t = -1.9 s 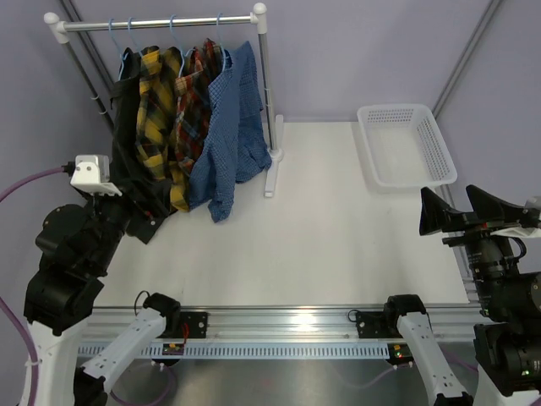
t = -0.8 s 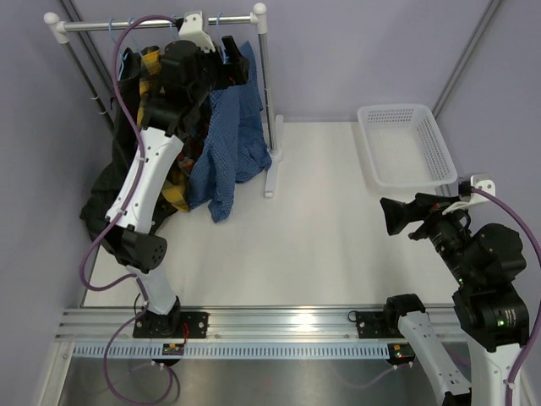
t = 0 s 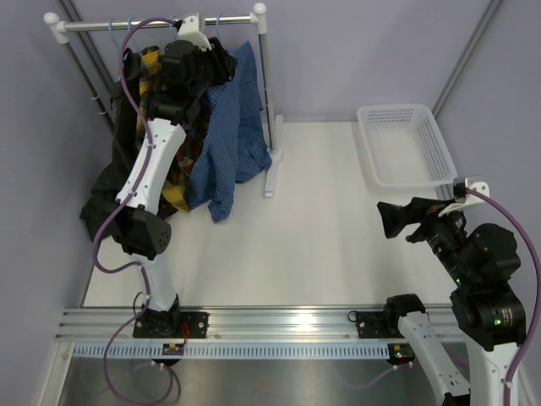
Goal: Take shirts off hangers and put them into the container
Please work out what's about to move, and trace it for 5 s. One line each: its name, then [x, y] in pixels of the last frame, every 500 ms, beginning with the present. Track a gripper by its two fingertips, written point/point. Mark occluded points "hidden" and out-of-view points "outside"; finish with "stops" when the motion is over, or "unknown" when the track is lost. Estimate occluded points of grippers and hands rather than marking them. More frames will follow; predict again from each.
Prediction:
blue checked shirt: [231, 138] [233, 138] [226, 125] [214, 164] [233, 188] [249, 188] [250, 188] [253, 185] [257, 187] [260, 189] [264, 188]
light blue wire hanger: [228, 74] [233, 74] [210, 58] [206, 136] [240, 172] [264, 165] [267, 165] [269, 163] [270, 164] [272, 164] [275, 159]
red plaid shirt: [198, 112] [201, 112] [201, 113] [209, 110] stops
robot's left gripper: [224, 62]/[234, 60] [229, 57]/[229, 57] [208, 39]/[208, 39] [197, 119]/[197, 119] [231, 164]/[231, 164] [270, 155]/[270, 155] [275, 154]/[275, 154] [268, 151]/[268, 151] [257, 156]/[257, 156] [271, 160]/[271, 160] [277, 162]/[277, 162]
robot's right gripper: [380, 202]/[412, 197] [379, 202]/[411, 198] [379, 204]/[411, 199] [370, 206]/[400, 197] [346, 162]/[370, 157] [296, 145]/[316, 146] [280, 147]/[294, 150] [302, 150]/[302, 150] [340, 168]/[340, 168] [320, 151]/[346, 148] [317, 151]/[331, 147]

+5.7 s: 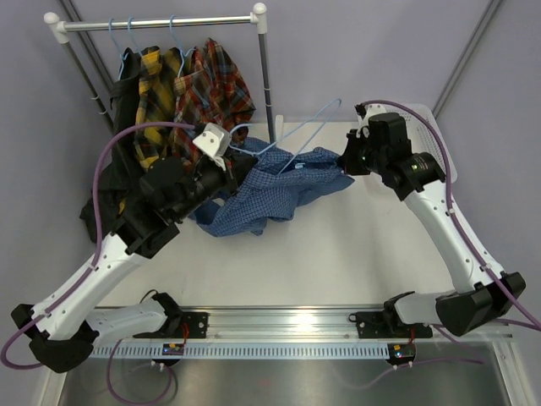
blue checked shirt: [269, 188] [269, 195] [279, 201] [282, 206] [281, 211] [279, 213] [279, 213] [280, 213] [320, 192] [380, 161] [399, 160]
light blue wire hanger: [280, 151] [256, 80] [232, 92] [224, 93] [223, 79] [222, 66] [225, 66] [221, 75] [218, 79] [217, 80] [222, 81]
robot's left gripper: [256, 157]/[256, 157] [253, 66]/[253, 66] [211, 92]/[211, 92] [212, 88]/[212, 88] [218, 61]/[218, 61] [218, 48]/[218, 48] [223, 50]/[223, 50] [217, 62]/[233, 63] [168, 61]/[205, 64] [129, 147]/[169, 148] [156, 174]/[190, 177]
robot's right gripper: [341, 162]/[341, 162] [344, 163]/[344, 163] [383, 155]/[383, 155] [379, 167]/[379, 167] [374, 173]/[374, 173] [369, 177]/[369, 177] [369, 177]/[369, 177] [371, 181]/[371, 181] [387, 133]/[387, 133] [449, 14]/[449, 14] [463, 13]/[463, 13]

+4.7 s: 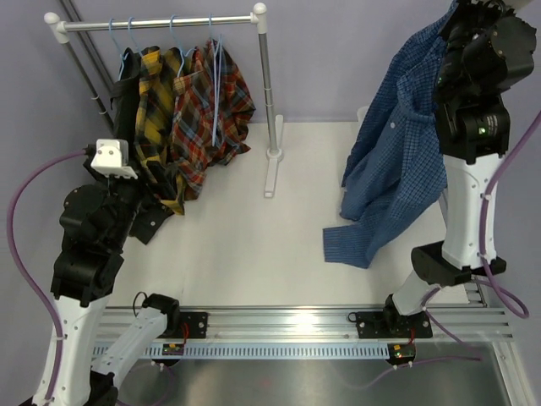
blue checked shirt: [401, 151] [397, 169] [395, 180] [395, 185] [395, 185] [395, 185] [395, 185] [396, 183] stops
robot's left gripper: [137, 162]/[175, 163] [161, 180]/[195, 184] [166, 183]/[198, 186] [167, 183]/[199, 185] [173, 183]/[206, 189] stops
robot's right gripper: outside [440, 52]/[440, 52] [407, 154]/[408, 154] [404, 136]/[428, 154] [390, 208]/[408, 231] [383, 213]/[397, 235] [391, 223]/[391, 223] [426, 151]/[426, 151] [417, 114]/[417, 114] [390, 144]/[407, 158] [420, 148]/[442, 171]

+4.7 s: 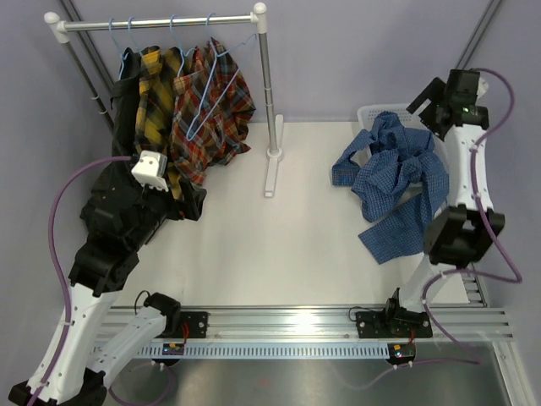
blue checked shirt: [395, 180] [395, 179] [395, 179] [394, 176] [390, 161] stops
robot's left gripper: [173, 184]/[205, 190] [175, 189]/[207, 196] [176, 190]/[208, 198] [176, 190]/[208, 198] [176, 189]/[208, 197] [174, 189]/[206, 197] [172, 190]/[205, 197] [172, 190]/[204, 197] [170, 191]/[203, 198] stops
robot's right gripper: [412, 113]/[435, 132] [393, 214]/[411, 237] [386, 226]/[403, 248] [395, 234]/[395, 234] [442, 124]/[442, 124] [402, 143]/[402, 143] [395, 110]/[418, 124] [335, 151]/[360, 158] [344, 168]/[344, 168] [405, 114]/[405, 114] [403, 155]/[403, 155]

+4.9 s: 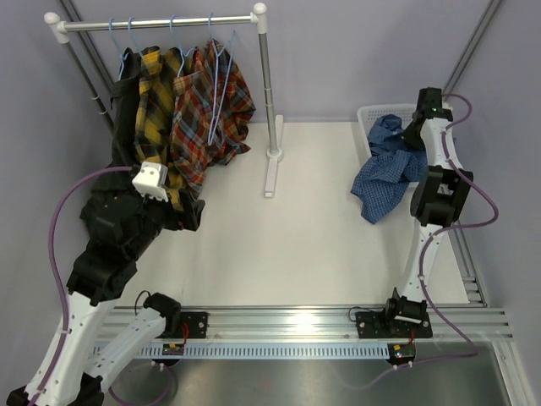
blue checked shirt: [392, 164] [392, 165] [393, 165] [395, 164] [398, 160] [400, 146] [404, 152] stops
robot's right gripper: [409, 146]/[409, 146] [395, 156]/[404, 162] [413, 112]/[438, 130] [365, 201]/[388, 217] [367, 193]/[380, 202] [392, 149]/[392, 149] [410, 129]/[410, 129] [386, 160]/[391, 164] [420, 105]/[443, 123] [412, 154]/[432, 171] [388, 160]/[407, 175]

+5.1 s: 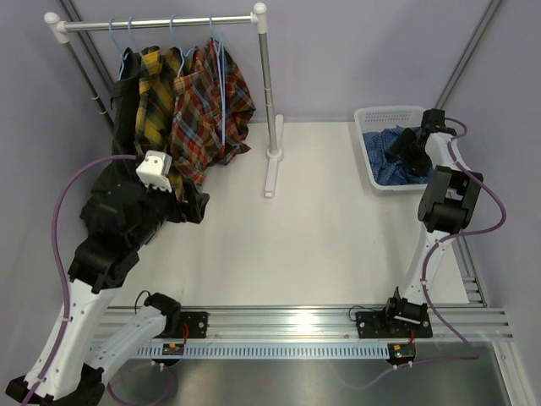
light blue wire hanger: [186, 74] [186, 74] [186, 74] [186, 74] [186, 74] [185, 74] [183, 74] [183, 74] [185, 74] [181, 69] [176, 64]
robot's left gripper: [176, 189]/[208, 195] [170, 189]/[203, 196] [163, 178]/[197, 182] [175, 56]/[212, 53] [165, 56]/[187, 52] [182, 68]/[197, 66] [174, 55]/[192, 53] [169, 55]/[186, 53] [177, 64]/[186, 64] [182, 64]/[182, 64] [167, 69]/[167, 69]
robot's right gripper: [387, 161]/[406, 175] [409, 120]/[436, 135] [439, 120]/[474, 135] [389, 153]/[421, 158] [390, 171]/[422, 174] [387, 182]/[419, 186] [384, 187]/[415, 192] [384, 188]/[414, 193] [384, 190]/[414, 195] [384, 192]/[415, 197] [385, 196]/[416, 200]

